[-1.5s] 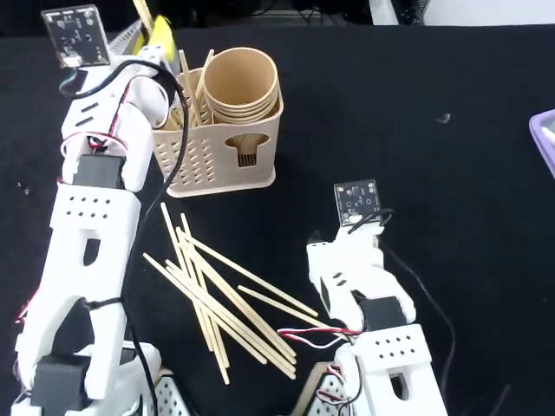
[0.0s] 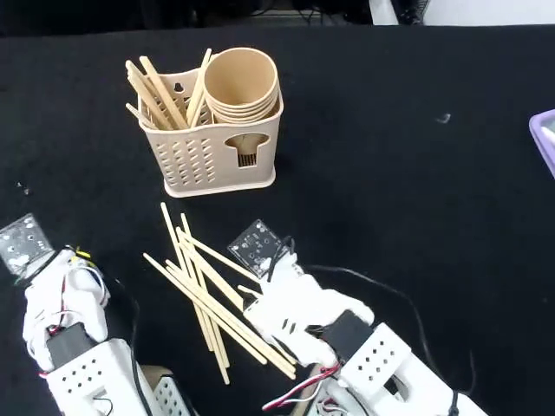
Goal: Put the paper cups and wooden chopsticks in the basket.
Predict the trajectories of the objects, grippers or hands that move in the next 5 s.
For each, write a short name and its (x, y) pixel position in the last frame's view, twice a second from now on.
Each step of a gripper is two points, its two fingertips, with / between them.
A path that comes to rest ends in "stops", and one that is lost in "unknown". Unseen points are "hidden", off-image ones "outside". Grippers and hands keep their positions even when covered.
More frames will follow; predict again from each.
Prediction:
wooden chopstick: (203, 305) (200, 306) (198, 308) (196, 309) (196, 309) (196, 309) (196, 309) (196, 309) (198, 305) (195, 308) (193, 312)
wooden chopstick: (205, 308) (195, 319) (186, 330) (180, 336) (180, 336) (179, 336) (176, 339) (173, 341) (200, 338) (226, 340) (233, 335)
wooden chopstick: (230, 315) (227, 317) (224, 319) (223, 319) (224, 314) (225, 310) (225, 318) (236, 325) (235, 327) (237, 333) (242, 331)
wooden chopstick: (231, 322) (226, 325) (222, 328) (219, 329) (219, 328) (219, 328) (218, 333) (223, 336) (226, 332) (233, 336) (234, 330)
wooden chopstick: (249, 273) (246, 276) (244, 278) (242, 281) (243, 285) (244, 289) (246, 291) (246, 291) (245, 288) stops
wooden chopstick: (238, 296) (241, 294) (244, 292) (243, 294) (238, 302) (234, 311) (234, 321) (245, 327) (245, 304) (239, 286) (238, 285)
wooden chopstick: (237, 303) (238, 300) (239, 297) (237, 299) (231, 308) (224, 317) (222, 327) (225, 332) (208, 320) (197, 305) (199, 300)
right gripper: (246, 297)/(265, 279) (242, 295)/(257, 278) (237, 292)/(249, 278) (230, 298)/(242, 283) (219, 318)/(235, 296) (209, 338)/(228, 310) (199, 349)/(219, 322) (192, 356)/(211, 329) (201, 347)/(215, 323) (211, 332)/(226, 306) (215, 322)/(232, 297)

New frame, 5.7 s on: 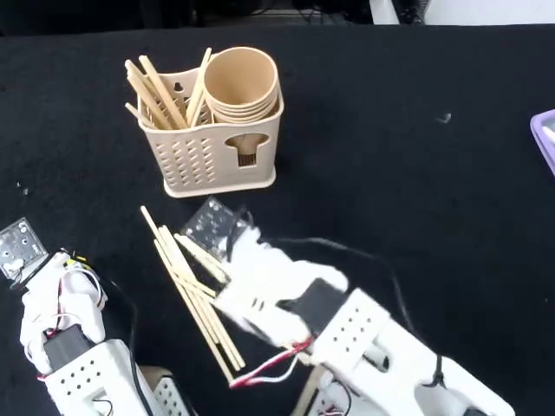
wooden chopstick: (204, 296) (207, 294) (211, 292) stops
wooden chopstick: (238, 312) (240, 302) (242, 293) (245, 283) (218, 219) (191, 155) (164, 91) (140, 35) (150, 36) (166, 113) (171, 113)
wooden chopstick: (246, 317) (248, 312) (250, 307) (251, 302) stops
wooden chopstick: (240, 310) (245, 304) (250, 299) (255, 293) (226, 226) (196, 159) (167, 92) (146, 35) (154, 36) (173, 111) (179, 109)
wooden chopstick: (245, 285) (251, 284) (257, 283) (263, 282) (270, 275) (278, 268) (284, 263) stops
wooden chopstick: (238, 285) (242, 287) (245, 289) stops
wooden chopstick: (199, 300) (202, 298) (206, 295) stops
right gripper: (219, 293)/(243, 263) (227, 294)/(248, 267) (235, 294)/(254, 272) (244, 295)/(259, 276) (224, 248)/(239, 233) (205, 201)/(220, 189) (180, 146)/(194, 136) (141, 65)/(156, 55) (141, 30)/(157, 23) (157, 92)/(179, 75) (198, 239)/(221, 215)

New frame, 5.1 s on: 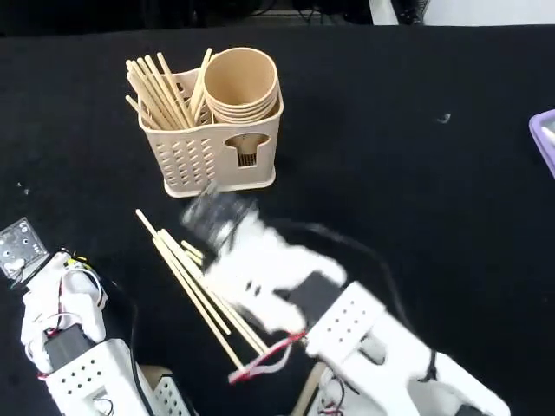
wooden chopstick: (183, 272) (183, 272) (179, 276) (163, 308) stops
wooden chopstick: (214, 290) (214, 290) (212, 291) (201, 305) stops
wooden chopstick: (199, 305) (199, 305) (196, 307) (186, 322) stops
wooden chopstick: (251, 302) (251, 302) (242, 300) (232, 250) (182, 249) (151, 255) (148, 269) stops
wooden chopstick: (310, 322) (310, 322) (299, 322) (279, 271) (250, 266) (232, 265) (232, 270) (232, 270) (231, 268) (231, 260) (230, 252)
wooden chopstick: (248, 291) (248, 291) (241, 294) (235, 252) (192, 144) (154, 56) (133, 17) (146, 59) (165, 116) stops
wooden chopstick: (210, 293) (210, 293) (207, 295) (195, 313) stops
right gripper: (206, 269)/(230, 243) (229, 315)/(252, 289) (238, 305)/(248, 289) (237, 260)/(244, 248) (203, 176)/(212, 167) (165, 95)/(177, 87) (134, 40)/(147, 31) (152, 84)/(170, 72) (199, 177)/(219, 157) (214, 205)/(229, 189) (228, 234)/(240, 221)

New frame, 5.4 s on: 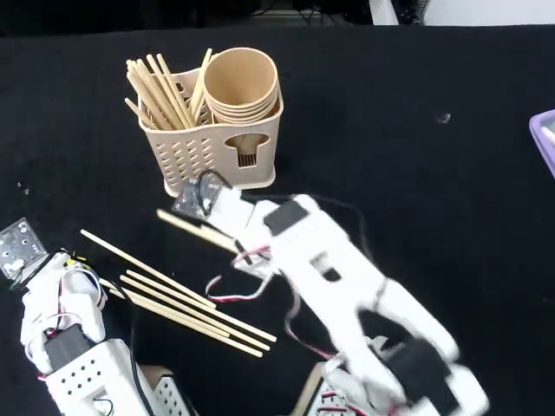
wooden chopstick: (163, 308) (163, 308) (163, 308) (163, 308) (163, 308) (163, 308) (170, 296) (192, 280) (257, 266) (257, 269) (239, 270)
wooden chopstick: (201, 305) (201, 305) (201, 305) (201, 305) (201, 305) (201, 305) (203, 299) (218, 286) (272, 258) (287, 244) (287, 244)
wooden chopstick: (186, 322) (186, 322) (186, 322) (186, 322) (186, 322) (186, 322) (177, 302) (171, 280) (180, 269) stops
wooden chopstick: (148, 269) (148, 269) (148, 269) (148, 269) (148, 269) (148, 269) (150, 270) (165, 263) (222, 233) (225, 237) (227, 254)
wooden chopstick: (271, 266) (216, 125) (174, 26) (185, 89) (189, 105) stops
wooden chopstick: (229, 246) (193, 112) (167, 19) (180, 90) (179, 104) stops
wooden chopstick: (195, 313) (195, 313) (195, 313) (195, 313) (195, 313) (195, 313) (197, 304) (212, 289) (268, 264) (290, 261) (290, 261)
right gripper: (240, 257)/(248, 246) (194, 128)/(208, 117) (160, 32)/(180, 20) (173, 66)/(200, 53) (197, 224)/(223, 202) (206, 319)/(226, 288) (208, 318)/(220, 295) (219, 296)/(226, 282) (259, 270)/(271, 253) (255, 279)/(273, 253) (229, 286)/(244, 260)

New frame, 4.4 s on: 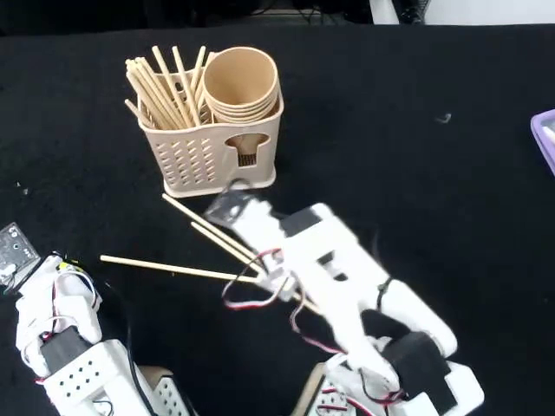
wooden chopstick: (257, 269) (248, 270) (213, 273) (213, 272) (213, 272) (213, 272) (213, 272) (213, 272) (213, 272) (225, 263) (222, 228)
wooden chopstick: (180, 269) (182, 268) (186, 264) (186, 264) (186, 264) (186, 264) (186, 264) (186, 264) (186, 264) (199, 254) (198, 218)
wooden chopstick: (225, 237) (226, 246) (228, 274) (218, 245) (205, 197) (192, 148) (181, 109) stops
right gripper: (263, 276)/(280, 253) (230, 286)/(247, 256) (227, 282)/(233, 269) (220, 251)/(229, 240) (204, 194)/(218, 183) (187, 137)/(207, 126) (176, 108)/(200, 95) (189, 187)/(206, 172) (202, 266)/(212, 248) (216, 270)/(224, 255) (219, 235)/(226, 224)

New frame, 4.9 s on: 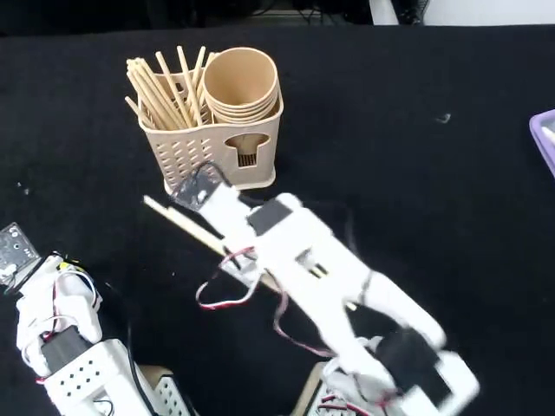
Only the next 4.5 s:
wooden chopstick: (237, 255) (162, 120) (117, 39) hidden hidden hidden hidden hidden hidden hidden
wooden chopstick: (212, 244) (142, 115) (60, 83) (0, 170) (0, 199) stops
left gripper: (50, 276)/(65, 263) (50, 276)/(65, 263) (50, 276)/(65, 263) (50, 276)/(65, 263) (50, 276)/(65, 263) outside outside (0, 212)/(0, 184) (0, 209)/(1, 184) (1, 202)/(6, 189)
right gripper: (227, 258)/(234, 246) (187, 143)/(194, 135) (161, 73)/(169, 67) (168, 87)/(180, 78) (190, 137)/(210, 120) (213, 200)/(233, 180) (236, 263)/(256, 239) (241, 276)/(260, 251) stops

